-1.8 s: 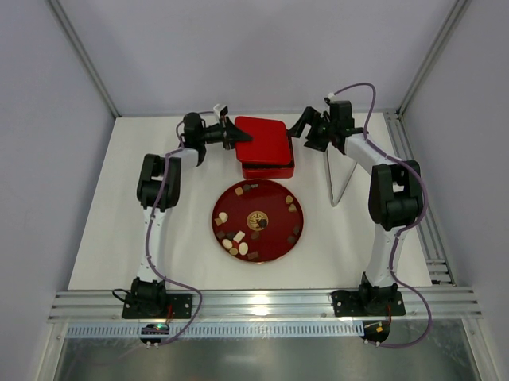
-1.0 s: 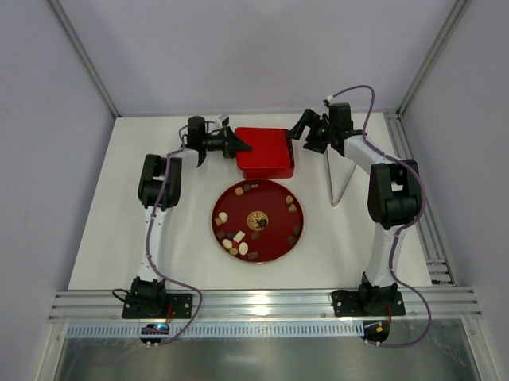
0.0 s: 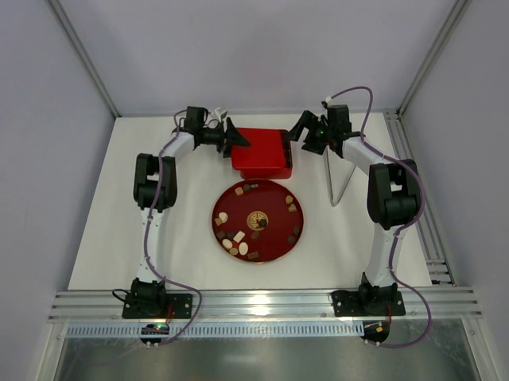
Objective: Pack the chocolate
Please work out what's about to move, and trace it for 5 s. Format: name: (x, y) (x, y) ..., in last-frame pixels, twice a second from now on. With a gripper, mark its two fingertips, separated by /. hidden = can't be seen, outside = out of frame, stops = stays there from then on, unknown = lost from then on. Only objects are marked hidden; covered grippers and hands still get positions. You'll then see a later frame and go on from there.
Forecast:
robot's left gripper: (246, 153)/(250, 145) (242, 155)/(248, 147) (237, 154)/(243, 146) (234, 151)/(241, 142) (230, 153)/(237, 144) (228, 149)/(237, 140) (229, 150)/(237, 142) (231, 146)/(239, 138) (231, 144)/(239, 136) (229, 146)/(238, 138) (224, 157)/(236, 148)
robot's right gripper: (285, 137)/(301, 147) (284, 140)/(300, 150) (283, 142)/(299, 151) (282, 142)/(298, 152) (279, 144)/(295, 152) (275, 145)/(290, 153) (272, 147)/(288, 154) (272, 146)/(287, 153) stops

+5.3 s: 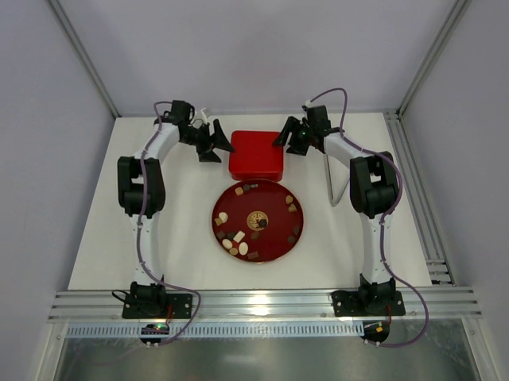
robot's left gripper: (222, 160)/(234, 151) (224, 174)/(236, 164) (231, 170)/(243, 160) (232, 171)/(244, 161) (234, 172)/(242, 166) (232, 180)/(238, 176) (234, 171)/(241, 166) (233, 170)/(240, 165) (232, 164)/(241, 158) (226, 164)/(239, 156) (228, 160)/(242, 153)

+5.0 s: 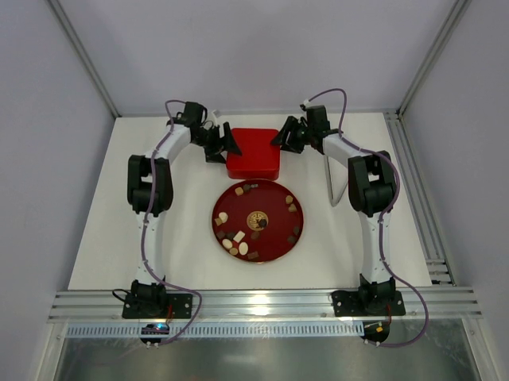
robot's left gripper: (227, 161)/(241, 154) (228, 150)/(242, 143) (229, 146)/(242, 139) (225, 150)/(240, 144) (222, 154)/(238, 148) (222, 157)/(237, 150) (223, 159)/(236, 153) (225, 152)/(238, 146) (221, 159)/(231, 154) (224, 163)/(233, 156) (227, 159)/(237, 153)

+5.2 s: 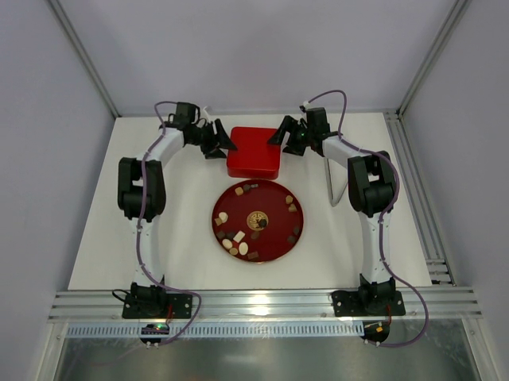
robot's left gripper: (228, 155)/(237, 149) (227, 152)/(238, 145) (226, 154)/(238, 147) (226, 154)/(239, 146) (230, 152)/(243, 143) (231, 151)/(244, 142) (232, 149)/(245, 139) (232, 147)/(244, 136) (231, 146)/(243, 135) (228, 148)/(240, 137) (227, 149)/(238, 138)
robot's right gripper: (268, 142)/(282, 150) (268, 142)/(282, 150) (268, 138)/(282, 145) (267, 135)/(281, 143) (268, 129)/(283, 136) (266, 126)/(278, 132) (267, 129)/(278, 134) (269, 130)/(278, 134) (269, 133)/(279, 139) (274, 132)/(288, 139) (273, 137)/(286, 145)

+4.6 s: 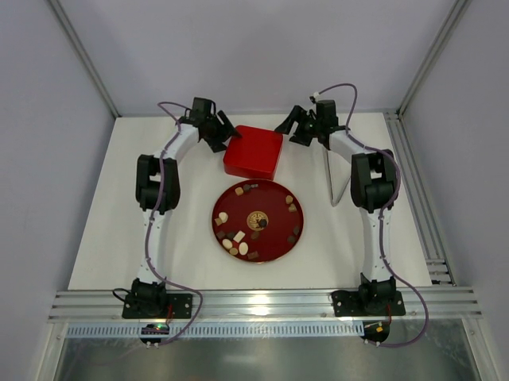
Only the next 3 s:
robot's left gripper: (228, 148)/(239, 137) (227, 149)/(238, 138) (227, 151)/(238, 139) (227, 151)/(238, 140) (231, 156)/(240, 147) (231, 158)/(243, 148) (212, 152)/(230, 143)
robot's right gripper: (275, 131)/(288, 139) (273, 139)/(286, 147) (275, 138)/(283, 144) (278, 137)/(284, 141) (276, 134)/(285, 140) (274, 130)/(288, 138) (295, 96)/(314, 104)

